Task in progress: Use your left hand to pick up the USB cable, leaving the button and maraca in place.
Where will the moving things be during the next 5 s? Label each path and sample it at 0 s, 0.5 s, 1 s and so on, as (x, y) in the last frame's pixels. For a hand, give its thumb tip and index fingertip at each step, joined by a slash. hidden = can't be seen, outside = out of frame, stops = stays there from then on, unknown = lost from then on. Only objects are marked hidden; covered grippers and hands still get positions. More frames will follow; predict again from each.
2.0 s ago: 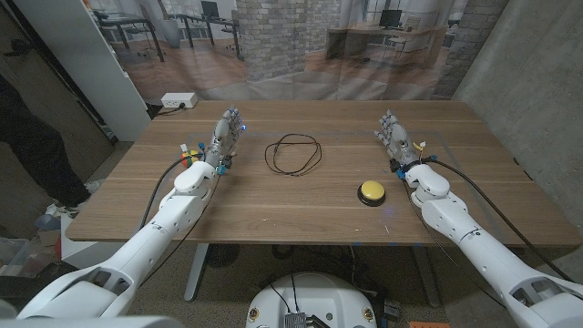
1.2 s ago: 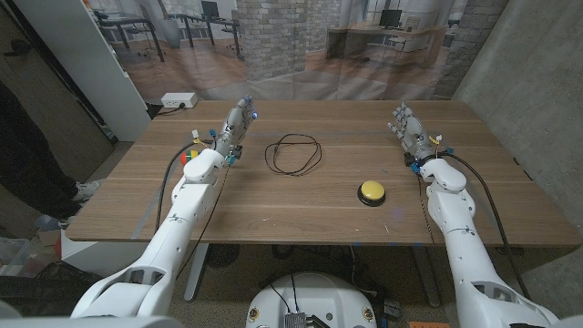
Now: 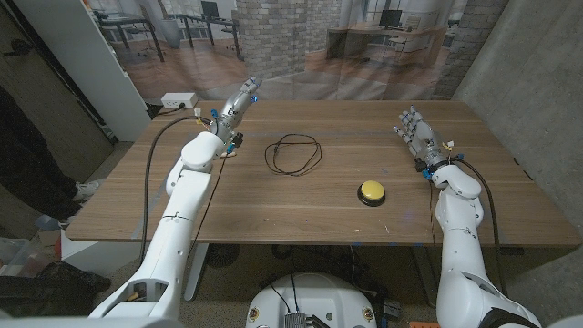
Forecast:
left robot hand: (258, 83)/(256, 77) (264, 82)/(256, 77) (268, 84)/(255, 77) (270, 86)/(256, 78) (272, 89)/(257, 81) (275, 93)/(260, 87) (277, 96)/(261, 92) (278, 98)/(262, 96) (280, 103)/(265, 101) (280, 107)/(266, 104) (281, 113)/(268, 108)

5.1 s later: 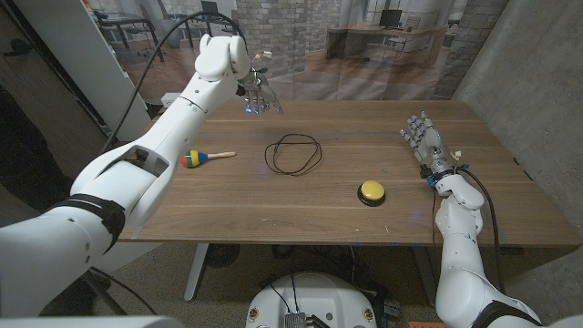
left robot hand: (281, 114)/(268, 109) (281, 118)/(268, 114) (281, 123)/(267, 118) (281, 126)/(267, 122) (281, 129)/(266, 125) (281, 133)/(267, 128) (283, 137)/(269, 133) (285, 141)/(271, 137) (287, 143)/(273, 140) (289, 144)/(276, 141) (290, 144)/(278, 143)
right robot hand: (401, 131)/(409, 120) (402, 129)/(411, 117) (404, 128)/(413, 117) (406, 128)/(415, 117) (407, 129)/(416, 118) (408, 129)/(417, 118) (410, 130)/(419, 119) (411, 131)/(421, 120) (413, 131)/(423, 120) stops

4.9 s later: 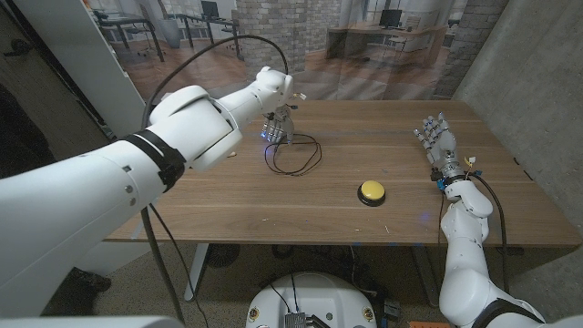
left robot hand: (291, 144)/(278, 142) (289, 146)/(279, 144) (287, 149)/(280, 146) (285, 151)/(280, 148) (281, 152)/(278, 149) (279, 152)/(276, 150) (277, 153)/(274, 151) (278, 149)/(276, 147) (281, 142)/(279, 140) (284, 135)/(281, 133) (287, 126)/(285, 124)
right robot hand: (415, 130)/(424, 120) (420, 129)/(430, 119) (425, 127)/(435, 118) (430, 125)/(440, 116) (433, 123)/(444, 114) (436, 121)/(447, 112) (438, 119)/(449, 111) (438, 119)/(449, 110) (437, 117)/(449, 109) stops

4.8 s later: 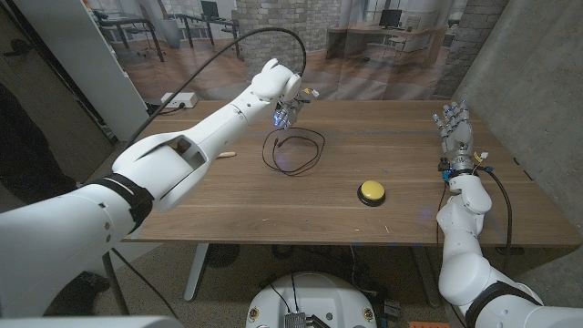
black USB cable: (293, 152) (297, 146) (300, 140) (303, 134) (307, 128) (311, 121) (314, 110) (316, 104) (316, 96) (315, 87) (312, 83)
left robot hand: (286, 129)/(283, 128) (290, 120)/(287, 118) (293, 113)/(290, 112) (296, 104)/(293, 103) (299, 95)/(296, 95) (302, 87)/(299, 86) (303, 76)/(301, 75) (304, 66)/(303, 64) (303, 55)/(303, 53) (303, 45)/(303, 41) (297, 39)/(298, 35)
right robot hand: (434, 116)/(445, 107) (433, 115)/(445, 107) (433, 115)/(445, 106) (432, 114)/(444, 106) (432, 114)/(443, 106) (431, 114)/(442, 106) (429, 113)/(440, 105) (428, 114)/(439, 106) (427, 118)/(438, 109) (426, 121)/(437, 112) (422, 125)/(433, 116)

